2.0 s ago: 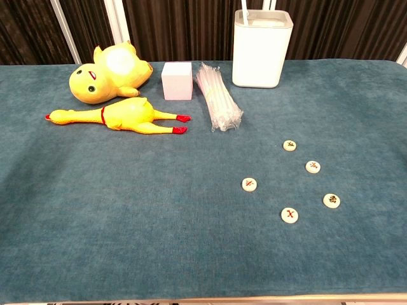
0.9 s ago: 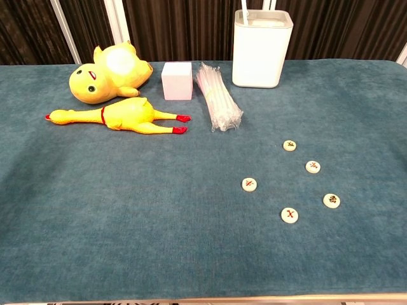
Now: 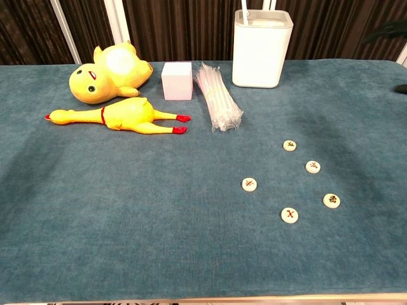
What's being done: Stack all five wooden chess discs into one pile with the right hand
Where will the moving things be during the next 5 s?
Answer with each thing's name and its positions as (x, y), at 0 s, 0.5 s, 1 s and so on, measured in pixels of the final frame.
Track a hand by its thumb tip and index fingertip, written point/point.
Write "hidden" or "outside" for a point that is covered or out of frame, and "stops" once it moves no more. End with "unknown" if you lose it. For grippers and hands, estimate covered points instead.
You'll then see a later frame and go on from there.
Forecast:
wooden chess disc with dark character: (289, 146) (289, 146) (289, 146) (289, 146) (289, 146) (289, 146) (289, 146) (289, 146) (290, 147) (292, 144) (302, 143)
right robot hand: (395, 89)/(364, 42) (317, 120)/(297, 95) (311, 139)/(295, 120) (300, 147)/(288, 132) (292, 149)/(282, 136) (289, 150)/(280, 139) (289, 151)/(281, 141) (292, 151)/(285, 141) (293, 152)/(286, 142) (294, 150)/(288, 140) (304, 148)/(297, 139)

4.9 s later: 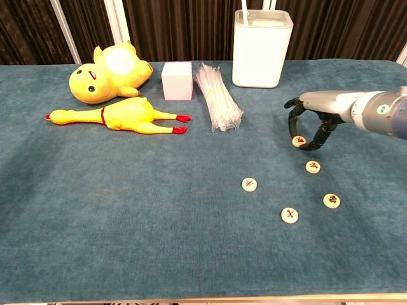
wooden chess disc with dark character: (299, 142) (319, 151) (321, 156) (316, 159) (316, 162) stops
right robot hand: (301, 147)/(294, 137) (322, 157)/(314, 147) (324, 163)/(316, 152) (320, 166)/(311, 155) (319, 168)/(311, 157) (318, 170)/(310, 159) (319, 170)/(311, 159) (319, 169)/(310, 158) (318, 169)/(308, 159) (319, 168)/(305, 153) (343, 158)/(320, 133)

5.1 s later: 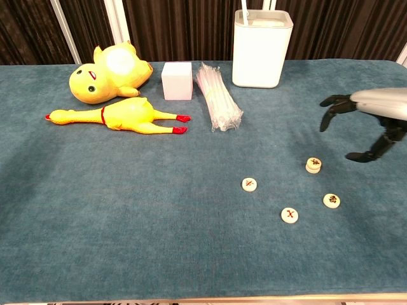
wooden chess disc with dark character: (331, 201) (331, 201) (331, 201) (331, 201) (331, 201) (332, 201) (333, 201) (333, 202) (334, 199) (328, 170) (319, 157)
right robot hand: (347, 156)/(322, 130) (364, 194)/(334, 161) (344, 206)/(319, 178) (338, 210)/(317, 187) (332, 210)/(316, 190) (332, 208)/(321, 193) (337, 209)/(327, 196) (337, 210)/(328, 196) (338, 207)/(329, 194) (332, 177)/(322, 165) (322, 163)/(313, 152)

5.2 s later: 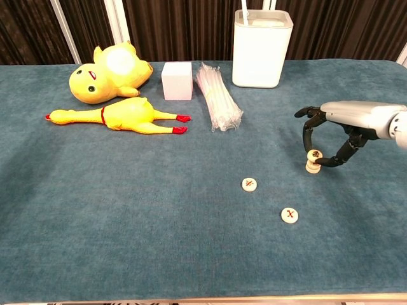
right robot hand: (317, 161)/(309, 151) (319, 164)/(311, 154) (320, 165)/(312, 155) (320, 165)/(312, 155) (319, 165)/(311, 155) (318, 165)/(310, 155) (319, 164)/(308, 154) (311, 169)/(295, 154) (301, 177)/(279, 156) (283, 184)/(262, 163) (264, 187)/(245, 166)

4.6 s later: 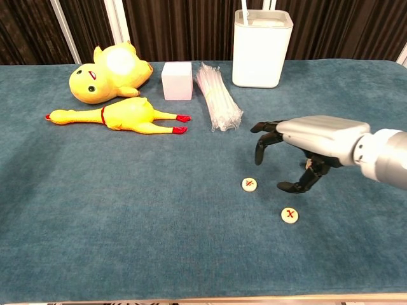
wooden chess disc with red character: (249, 185) (249, 185) (249, 185) (249, 185) (250, 186) (251, 187) (256, 176) (289, 149) (313, 153) (315, 156) (316, 157)
right robot hand: (279, 186)/(258, 164) (260, 187)/(242, 167) (254, 191)/(239, 173) (255, 193)/(243, 179) (255, 194)/(245, 181) (254, 194)/(246, 182) (259, 183)/(251, 171) (292, 156)/(283, 145) (316, 159)/(307, 148) (319, 163)/(310, 152) (320, 163)/(311, 153)

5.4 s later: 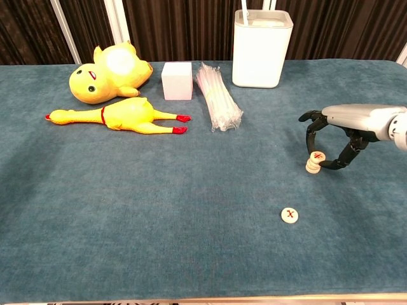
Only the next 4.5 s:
right robot hand: (321, 164)/(312, 153) (320, 162)/(307, 150) (321, 159)/(305, 144) (329, 176)/(300, 147) (314, 220)/(282, 185) (301, 221)/(272, 187) (300, 225)/(277, 198) (301, 225)/(282, 204) (301, 225)/(284, 207) (300, 227)/(285, 210)

